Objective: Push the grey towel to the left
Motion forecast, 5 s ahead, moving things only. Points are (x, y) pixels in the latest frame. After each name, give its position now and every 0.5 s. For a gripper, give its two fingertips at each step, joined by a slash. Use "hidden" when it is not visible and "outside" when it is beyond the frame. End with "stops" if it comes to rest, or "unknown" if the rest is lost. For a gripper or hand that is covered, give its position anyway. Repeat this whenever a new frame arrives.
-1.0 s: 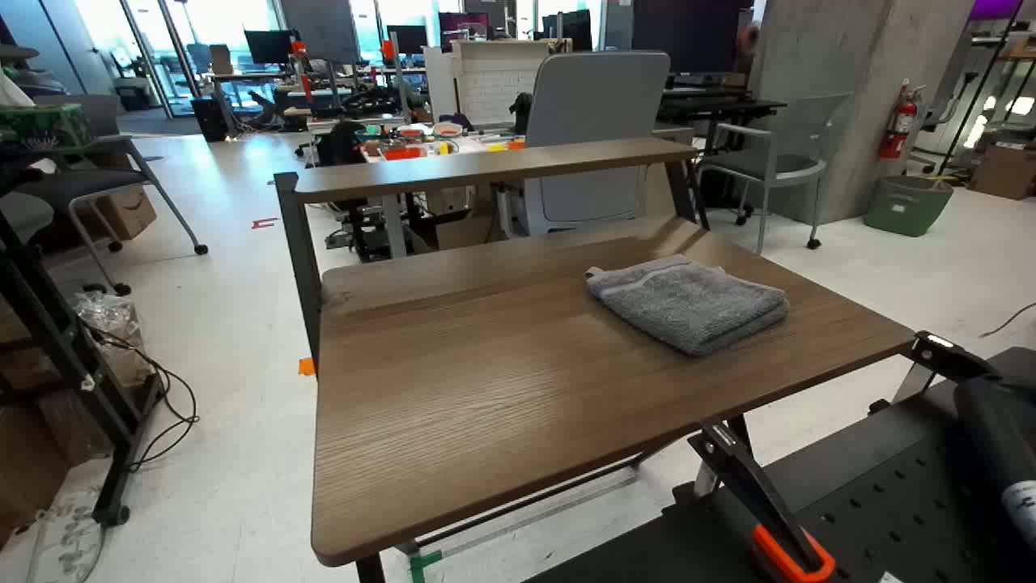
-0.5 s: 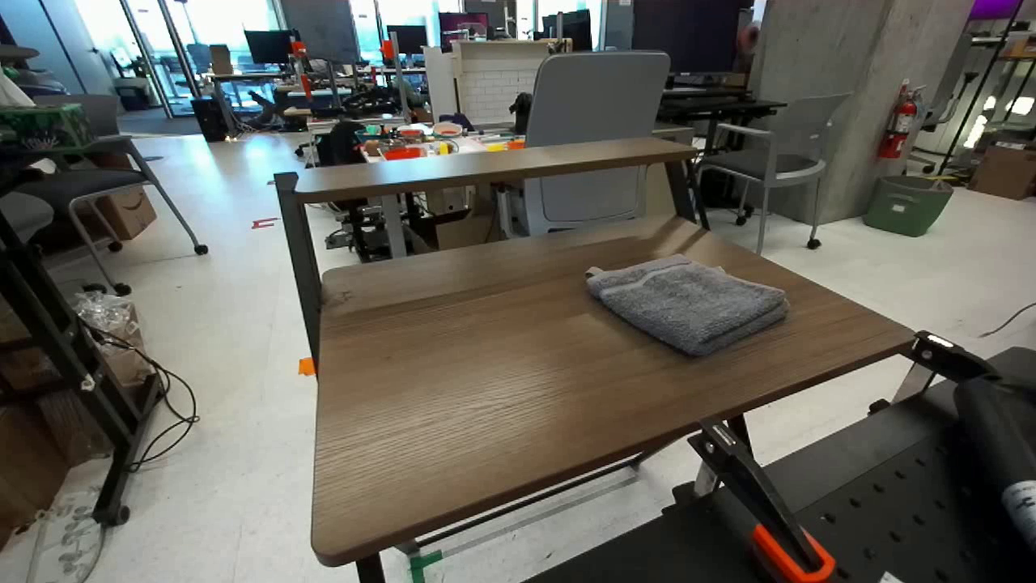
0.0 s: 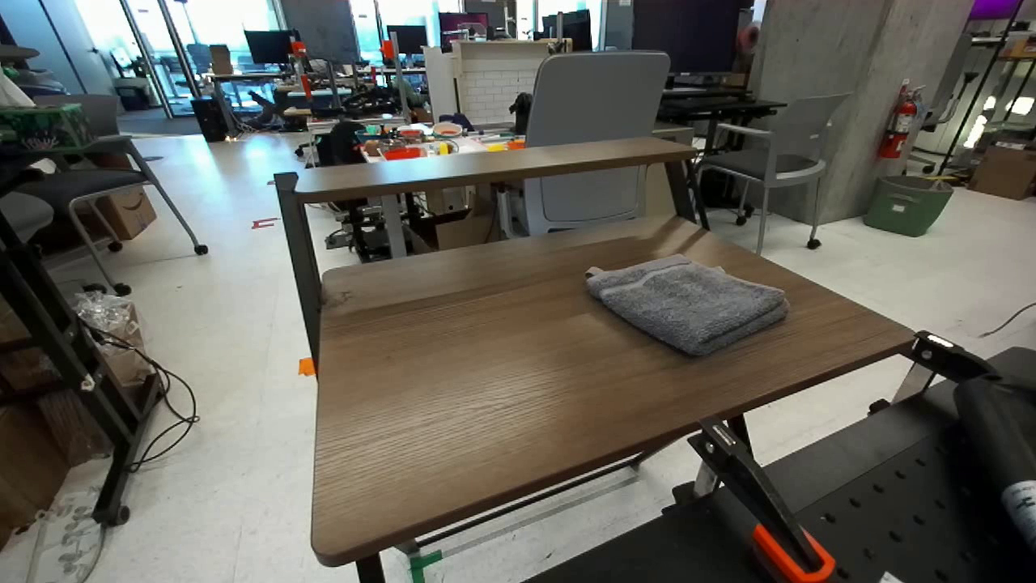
grey towel: (688, 303) (688, 303) (688, 303) (688, 303) (688, 303) (688, 303) (688, 303) (681, 303) (622, 301) (534, 310) (504, 313)
gripper: outside outside (765, 113)/(718, 116) (714, 217)/(674, 223) (739, 273)/(700, 288) (757, 275)/(712, 294) (751, 278)/(705, 298) (729, 293)/(686, 315) (668, 289)/(628, 315) (582, 292)/(543, 323) (548, 290)/(509, 323)

